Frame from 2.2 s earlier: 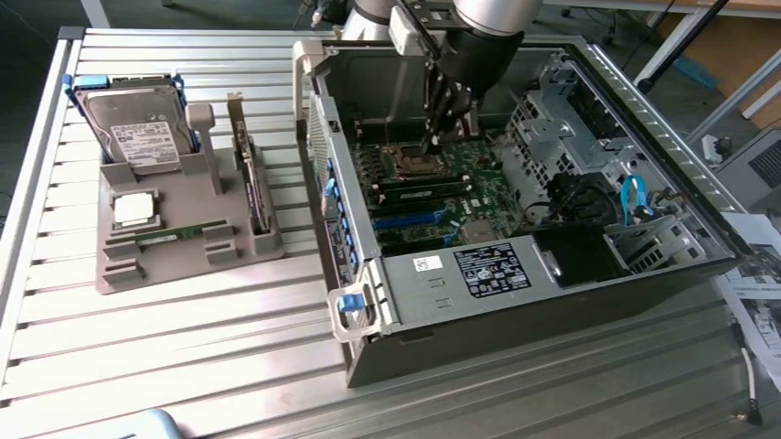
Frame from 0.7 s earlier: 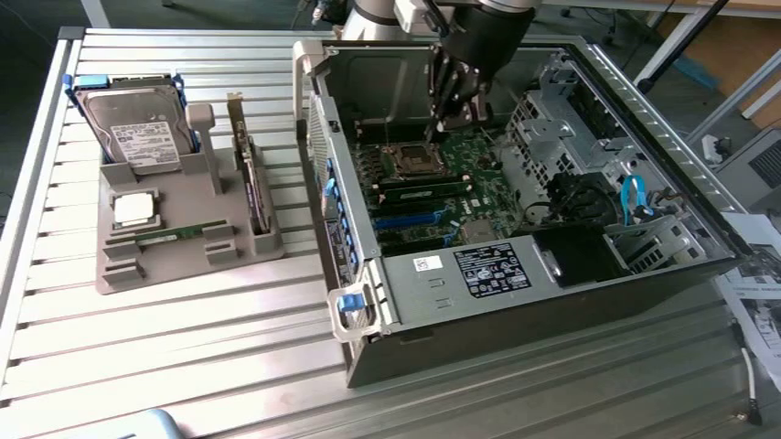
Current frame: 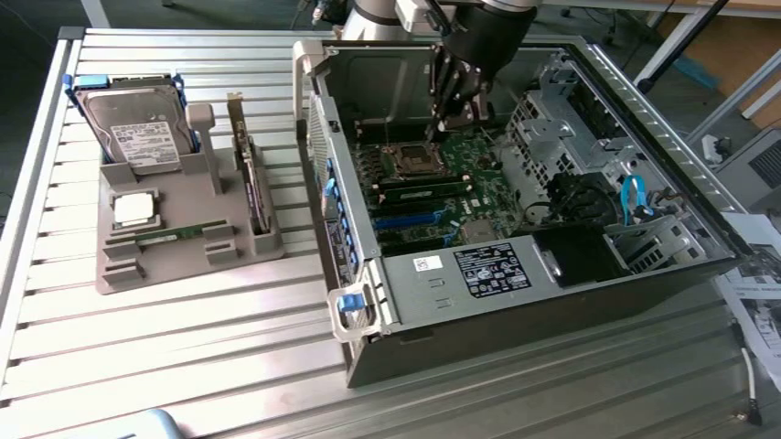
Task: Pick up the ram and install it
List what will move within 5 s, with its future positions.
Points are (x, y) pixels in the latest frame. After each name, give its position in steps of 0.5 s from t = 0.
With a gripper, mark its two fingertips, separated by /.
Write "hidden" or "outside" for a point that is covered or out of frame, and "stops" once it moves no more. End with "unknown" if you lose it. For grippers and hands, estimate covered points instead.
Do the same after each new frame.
gripper: (417, 193)/(417, 193) (425, 193)/(425, 193) (436, 193)/(436, 193) (445, 193)/(445, 193) (448, 193)/(448, 193) (449, 190)/(449, 190) (450, 185)/(450, 185) stops

